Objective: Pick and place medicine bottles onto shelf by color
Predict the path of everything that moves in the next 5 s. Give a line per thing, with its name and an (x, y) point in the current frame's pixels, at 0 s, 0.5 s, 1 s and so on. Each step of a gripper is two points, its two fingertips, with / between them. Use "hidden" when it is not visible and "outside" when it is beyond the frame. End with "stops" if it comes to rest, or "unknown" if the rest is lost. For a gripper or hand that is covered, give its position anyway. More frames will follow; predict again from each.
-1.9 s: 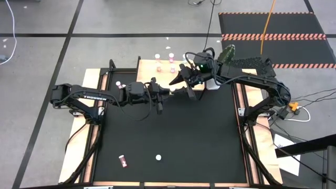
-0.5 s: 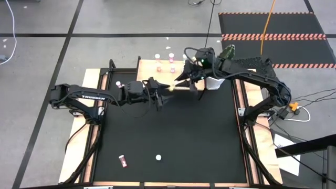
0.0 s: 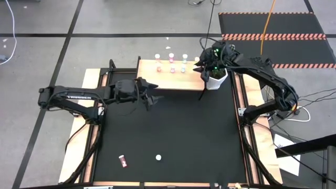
left gripper: (159, 86)/(163, 97) (158, 85)/(163, 96) (153, 84)/(159, 94) (145, 82)/(152, 91) (137, 80)/(144, 88) (125, 81)/(133, 87) (112, 82)/(121, 85) (112, 89)/(123, 93) (119, 107)/(128, 112) (123, 121)/(130, 127) (124, 115)/(130, 121)
right gripper: (194, 65)/(193, 70) (196, 65)/(195, 70) (198, 64)/(196, 69) (199, 62)/(197, 69) (201, 60)/(198, 68) (198, 66)/(195, 74) (195, 71)/(193, 80) (195, 74)/(193, 82) (199, 91)/(199, 98) (200, 105)/(200, 111) (195, 106)/(195, 111)

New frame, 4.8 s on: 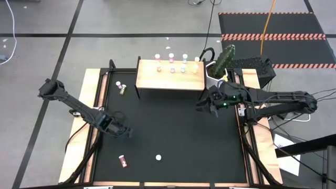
yellow medicine bottle: (123, 89) hidden hidden (123, 89) (123, 89) hidden hidden hidden (128, 104) (136, 114) (144, 123)
left gripper: (124, 127)/(131, 132) (122, 97)/(130, 105) (121, 81)/(129, 89) (120, 85)/(129, 90) (120, 86)/(128, 91) (119, 88)/(127, 91) (118, 89)/(125, 92) (118, 91)/(125, 94) (123, 103)/(128, 106) (131, 114)/(135, 118) (141, 123)/(143, 128)
right gripper: (196, 104)/(196, 110) (194, 109)/(193, 114) (192, 111)/(192, 116) (193, 110)/(192, 115) (193, 109)/(192, 114) (193, 109)/(192, 113) (193, 108)/(192, 113) (192, 108)/(191, 112) (190, 110)/(189, 115) (186, 117)/(186, 122) (172, 129)/(172, 136)

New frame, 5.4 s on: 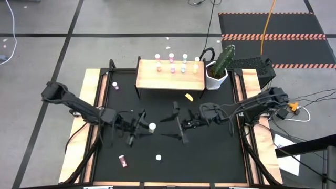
yellow medicine bottle: (152, 128) (160, 126) (167, 123) (168, 123) (168, 122) (168, 123) (168, 123) (168, 123) (177, 108) (189, 89) (198, 74)
left gripper: (150, 128)/(151, 134) (159, 125)/(160, 132) (166, 123)/(167, 129) (167, 122)/(169, 128) (167, 122)/(169, 128) (167, 123)/(169, 128) (167, 123)/(169, 129) (167, 122)/(169, 129) (167, 118)/(169, 125) (167, 112)/(168, 120) (167, 107)/(168, 116)
right gripper: (160, 121)/(161, 134) (161, 120)/(165, 131) (163, 118)/(169, 128) (165, 119)/(169, 126) (166, 119)/(169, 125) (165, 119)/(169, 127) (165, 119)/(169, 126) (165, 119)/(169, 126) (174, 104)/(176, 110) (186, 85)/(186, 91) (195, 71)/(194, 76)

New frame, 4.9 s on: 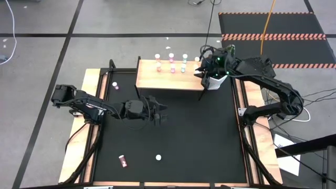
blue medicine bottle: (159, 157) (159, 157) (159, 157) (159, 157) (159, 157) (159, 157) (159, 157) (159, 157) (160, 155) (161, 149) (162, 138)
left gripper: (167, 107)/(168, 117) (167, 106)/(168, 115) (164, 115)/(164, 124) (161, 124)/(159, 134) (157, 134)/(154, 145) (151, 150)/(146, 161) (151, 156)/(147, 167) (155, 154)/(153, 165) (159, 152)/(158, 160) (161, 147)/(160, 153) (162, 136)/(162, 142)
right gripper: (195, 70)/(194, 75) (194, 74)/(193, 79) (195, 77)/(195, 84) (196, 81)/(197, 90) (193, 91)/(195, 102) (179, 128)/(179, 138) (174, 148)/(175, 158) (174, 151)/(173, 160) (172, 150)/(171, 159) (168, 144)/(167, 154) (160, 131)/(161, 142)

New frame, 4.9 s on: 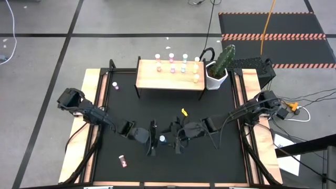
blue medicine bottle: (162, 139) (163, 133) (164, 131) (164, 129) (166, 112) (174, 79) (178, 78) (182, 77) stops
left gripper: (162, 138)/(162, 143) (163, 132)/(163, 138) (164, 129)/(164, 136) (163, 128)/(163, 136) (159, 123)/(159, 134) (154, 115)/(159, 125) (154, 112)/(159, 121) (154, 108)/(159, 118) (154, 108)/(159, 118) (154, 110)/(159, 120) (151, 111)/(156, 122)
right gripper: (160, 132)/(160, 144) (161, 127)/(163, 137) (163, 128)/(164, 134) (163, 126)/(164, 132) (164, 109)/(164, 115) (173, 74)/(170, 80) (177, 73)/(174, 79) (181, 72)/(178, 77) (183, 72)/(180, 76) stops

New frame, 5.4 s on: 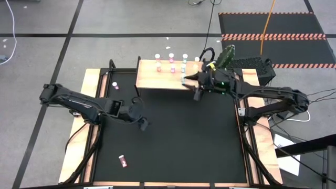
purple medicine bottle: (116, 86) (116, 86) (116, 86) (116, 86) hidden hidden hidden hidden (116, 85) (124, 83) (131, 82)
left gripper: (143, 111)/(150, 123) (130, 126)/(133, 138) (119, 123)/(123, 135) (119, 104)/(126, 115) (118, 92)/(127, 99) (116, 82)/(127, 86) (113, 84)/(123, 87) (112, 85)/(121, 87) (112, 86)/(119, 87) (121, 83)/(127, 86) (127, 82)/(132, 86)
right gripper: (183, 77)/(182, 84) (172, 112)/(173, 121) (168, 124)/(168, 132) (173, 119)/(172, 126) (186, 94)/(184, 101) (195, 72)/(193, 79) (193, 62)/(190, 69) (194, 57)/(191, 63) (194, 56)/(192, 63) (192, 62)/(190, 68) (191, 66)/(189, 72)

